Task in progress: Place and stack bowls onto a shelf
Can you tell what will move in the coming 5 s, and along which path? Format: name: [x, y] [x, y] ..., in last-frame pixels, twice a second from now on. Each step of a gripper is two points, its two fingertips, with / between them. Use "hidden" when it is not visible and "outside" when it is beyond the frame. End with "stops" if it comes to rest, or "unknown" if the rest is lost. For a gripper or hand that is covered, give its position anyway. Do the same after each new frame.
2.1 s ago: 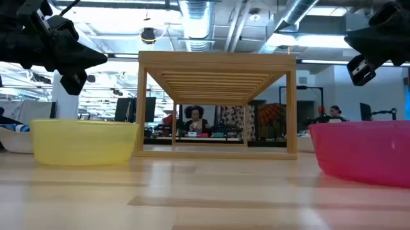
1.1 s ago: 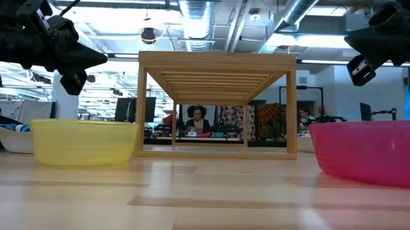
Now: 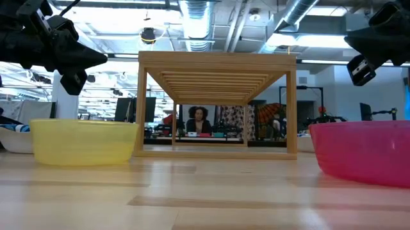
orange bowl: hidden hidden hidden hidden hidden hidden hidden hidden hidden [309, 127] [289, 98]
robot's right gripper: [348, 40]/[345, 44] [348, 40]/[345, 44] [345, 40]/[341, 44] [329, 10]/[328, 14] [302, 41]/[310, 48] [328, 106]/[349, 111] [322, 124]/[341, 130] [322, 133]/[340, 139] [325, 141]/[334, 144] [326, 130]/[327, 130] [302, 93]/[302, 93]

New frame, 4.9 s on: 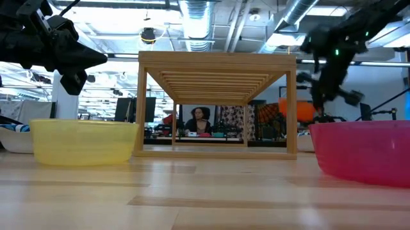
orange bowl: [299, 110] [249, 51] hidden hidden hidden hidden hidden hidden hidden hidden hidden
robot's left gripper: [105, 61]/[105, 61] [105, 61]/[105, 61] [105, 61]/[105, 61] [105, 61]/[105, 61] [105, 61]/[105, 61] [105, 61]/[105, 61] [105, 61]/[105, 61] [106, 59]/[106, 59] [113, 30]/[114, 21] [102, 65]/[113, 60] [76, 113]/[93, 112]
robot's right gripper: [313, 107]/[313, 107] [262, 58]/[262, 58] [231, 76]/[231, 76] [227, 81]/[229, 82] [226, 76]/[232, 79] [252, 50]/[261, 56] [273, 30]/[278, 45] outside/[268, 17] outside/[268, 17] [267, 3]/[269, 21] [268, 6]/[270, 24]

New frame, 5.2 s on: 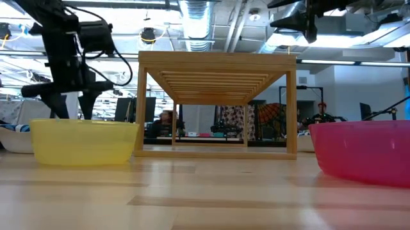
teal bowl: hidden hidden hidden [87, 92] [151, 52] hidden hidden hidden hidden hidden hidden
robot's left gripper: [72, 121]/[90, 120] [73, 133]/[90, 133] [84, 132]/[85, 132] [102, 89]/[102, 89] [164, 41]/[164, 41] [210, 51]/[210, 51] [213, 65]/[213, 65] [213, 65]/[213, 65] [214, 65]/[215, 66] [216, 22]/[218, 13] outside

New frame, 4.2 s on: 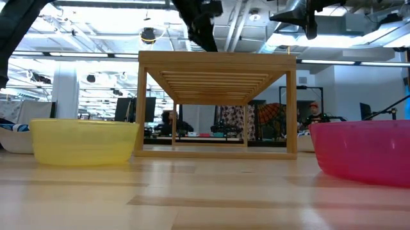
beige patterned bowl: [322, 142] [322, 142] [322, 142] [322, 142] [322, 142] [322, 142] [322, 142] [323, 140] [325, 111] [276, 50] [238, 29]
robot's left gripper: [213, 53]/[215, 51] [214, 6]/outside [170, 1]/outside outside [154, 7]/outside [154, 9]/outside [154, 11]/outside stops
robot's right gripper: [267, 0]/[270, 19] [267, 5]/[270, 23] [267, 7]/[270, 23] [269, 9]/[273, 24] [319, 62]/[325, 69] [341, 100]/[343, 103] [344, 131]/[343, 130] [343, 144]/[342, 139] [339, 116]/[339, 116] [281, 32]/[281, 32] [244, 38]/[244, 38]

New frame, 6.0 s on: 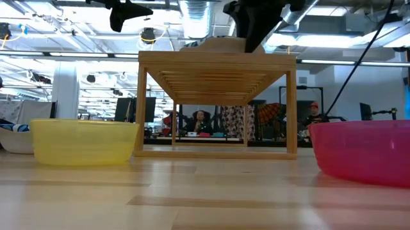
purple bowl: hidden hidden hidden hidden hidden hidden hidden hidden [387, 118] [348, 73] hidden
robot's left gripper: [153, 12]/[155, 1] [153, 12]/[155, 0] [154, 2]/outside [154, 1]/outside [154, 2]/outside [153, 9]/outside [153, 12]/outside stops
robot's right gripper: [250, 56]/[242, 55] [252, 16]/[242, 22] outside/[280, 13] outside/[273, 1] outside/[287, 16] [391, 76]/[404, 85] [386, 118]/[406, 119] [394, 141]/[406, 137] [396, 136]/[397, 136] [352, 58]/[352, 59] [257, 20]/[257, 20]

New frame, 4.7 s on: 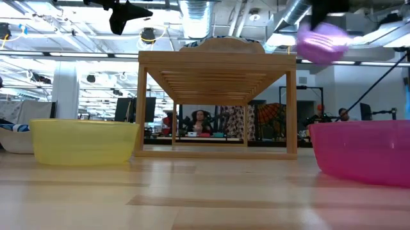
robot's left gripper: [153, 13]/[153, 1] [153, 13]/[153, 0] [153, 13]/[153, 0] [153, 13]/[153, 1] [153, 13]/[153, 0] [153, 13]/[153, 0] [152, 14]/[153, 1] [152, 15]/[153, 3] [153, 9]/outside [137, 53]/[144, 46] [106, 113]/[112, 114]
robot's right gripper: [312, 31]/[312, 31] [232, 23]/[232, 23] [221, 56]/[221, 56] [216, 54]/[217, 54] [214, 57]/[215, 57] [214, 57]/[217, 57] [222, 51]/[225, 53] [250, 25]/[253, 33] outside/[256, 6] outside/[253, 14] [251, 8]/[254, 23]

